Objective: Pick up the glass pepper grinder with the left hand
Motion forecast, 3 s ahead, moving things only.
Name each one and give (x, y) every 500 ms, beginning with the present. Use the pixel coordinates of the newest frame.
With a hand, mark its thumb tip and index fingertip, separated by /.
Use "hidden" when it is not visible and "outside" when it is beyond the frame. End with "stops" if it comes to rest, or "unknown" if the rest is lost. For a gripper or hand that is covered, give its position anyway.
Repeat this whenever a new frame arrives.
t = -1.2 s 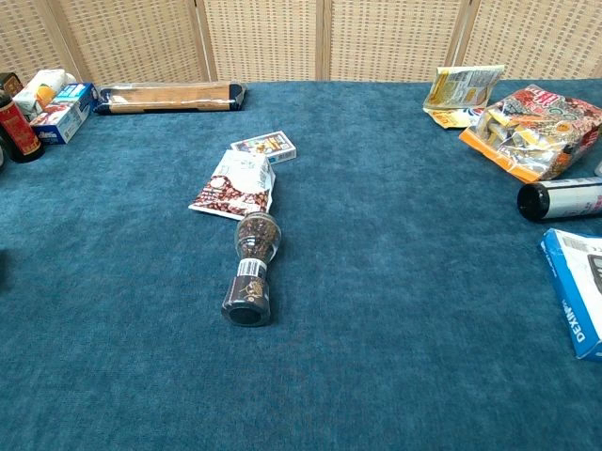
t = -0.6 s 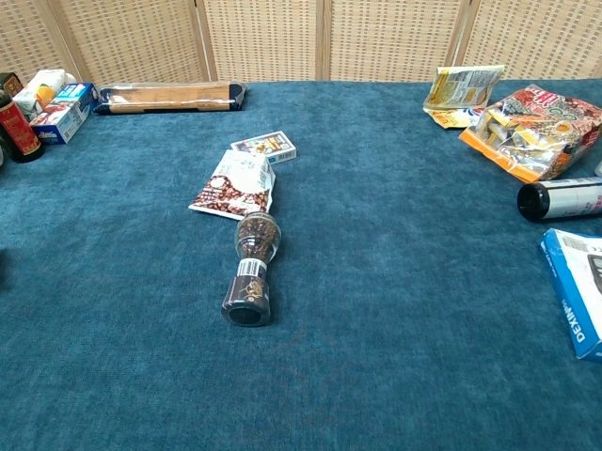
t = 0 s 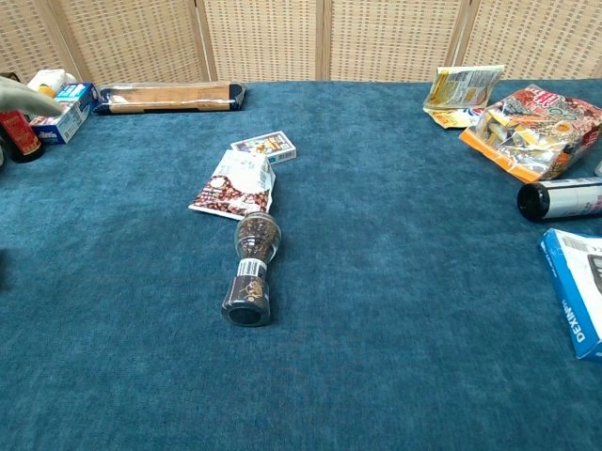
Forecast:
glass pepper grinder: (252, 269) (252, 269) (252, 269) (252, 269) (252, 270) (207, 250) (157, 168)
left robot hand: (0, 212)/(61, 111) (75, 233)/(173, 147) (161, 257)/(260, 183) (209, 281)/(305, 221) (229, 303)/(295, 267) (221, 280)/(241, 253) (193, 203)/(197, 164)

